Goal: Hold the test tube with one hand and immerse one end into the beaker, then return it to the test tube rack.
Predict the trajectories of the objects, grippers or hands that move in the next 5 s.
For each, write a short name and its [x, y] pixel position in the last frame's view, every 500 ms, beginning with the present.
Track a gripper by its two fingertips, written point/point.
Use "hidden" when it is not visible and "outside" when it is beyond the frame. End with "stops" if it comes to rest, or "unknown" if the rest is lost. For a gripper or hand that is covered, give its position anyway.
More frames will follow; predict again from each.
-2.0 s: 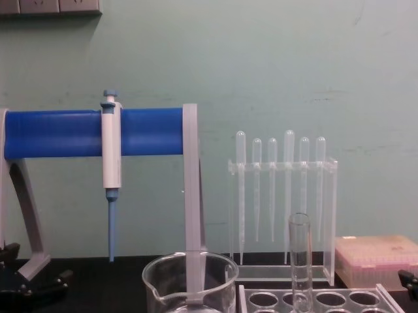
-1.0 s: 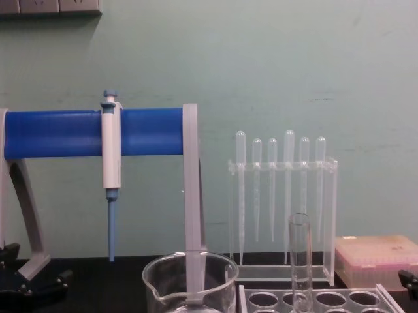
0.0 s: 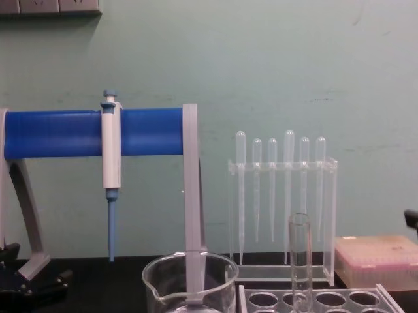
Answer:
glass test tube: [302, 295] [302, 295] [302, 295] [302, 295] [302, 295] [302, 295] [302, 293] [303, 290] [307, 264] [311, 233] [310, 189]
robot's right gripper: [411, 218]/outside [405, 225]/outside [376, 283]/[389, 234] [327, 294]/[338, 247] [297, 293]/[311, 249] [285, 290]/[301, 247] [287, 285]/[300, 250] [293, 272]/[298, 259] [295, 270]/[299, 259] [306, 213]/[311, 205] [304, 156]/[309, 150]

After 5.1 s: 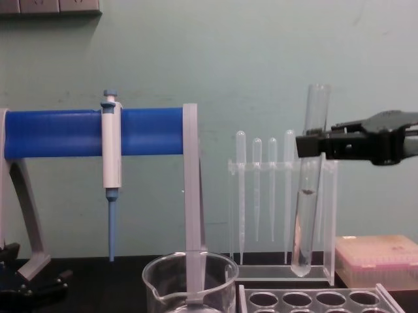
glass test tube: [310, 179] [308, 156] [306, 153] stops
robot's right gripper: [304, 148]/[309, 142] [302, 125]/[307, 120] [299, 121]/[304, 117] stops

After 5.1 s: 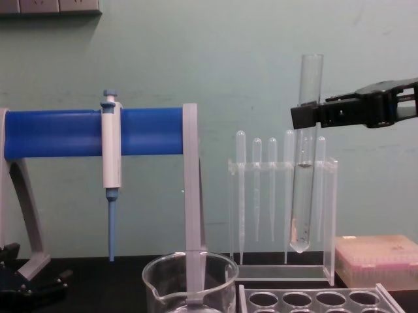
glass test tube: [306, 153] [306, 153] [306, 153] [306, 153] [306, 153] [306, 153] [306, 153] [276, 134] [221, 146] [198, 182] [196, 216]
robot's right gripper: [299, 121]/[304, 116] [299, 121]/[304, 116] [299, 121]/[304, 116] [299, 121]/[304, 116] [299, 121]/[304, 116] [299, 121]/[304, 116] [299, 121]/[304, 116] [268, 102]/[273, 98] [208, 111]/[215, 107] [185, 151]/[193, 146] [187, 203]/[194, 195]

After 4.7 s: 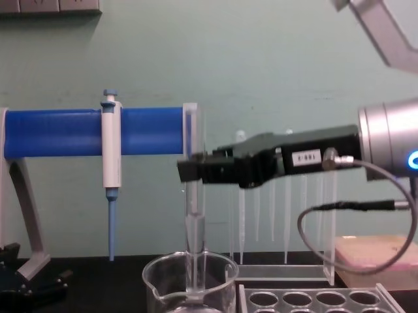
glass test tube: [195, 200] [196, 227] [197, 254] [198, 268] stops
robot's right gripper: [186, 174]/[193, 168] [185, 221]/[192, 213] [188, 242]/[196, 233] [188, 252]/[197, 243] stops

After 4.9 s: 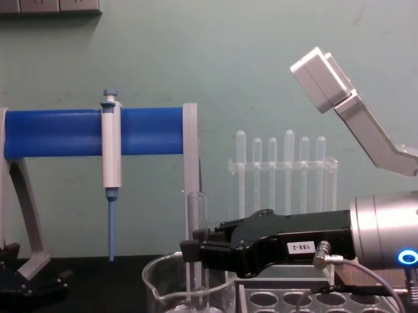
glass test tube: [198, 269] [198, 269] [198, 269] [198, 269] [198, 269] [198, 269] [198, 269] [198, 269] [197, 253] [197, 215] [199, 160]
robot's right gripper: [188, 251]/[196, 242] [188, 251]/[196, 242] [188, 251]/[196, 242] [188, 251]/[196, 242] [188, 251]/[196, 242] [188, 251]/[196, 242] [188, 251]/[196, 242] [188, 251]/[196, 242] [189, 237]/[197, 228] [184, 189]/[192, 181] [190, 129]/[199, 123]

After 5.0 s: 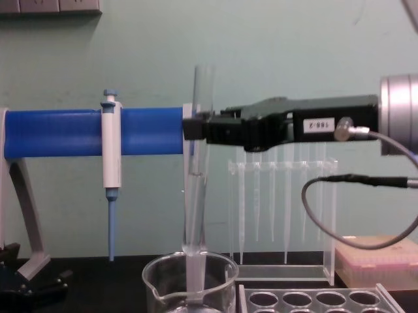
glass test tube: [199, 160] [211, 150] [223, 140] [257, 141] [307, 167] [319, 201] [318, 221] [317, 239] [315, 253] [313, 267] [313, 274]
robot's right gripper: [190, 129]/[199, 123] [199, 112]/[208, 106] [203, 112]/[212, 107] [256, 98]/[263, 93] [305, 143]/[312, 137] [312, 173]/[319, 165] [310, 194]/[318, 187] [309, 211]/[317, 203] [306, 227]/[314, 219] [305, 240]/[313, 231] [304, 249]/[313, 240]

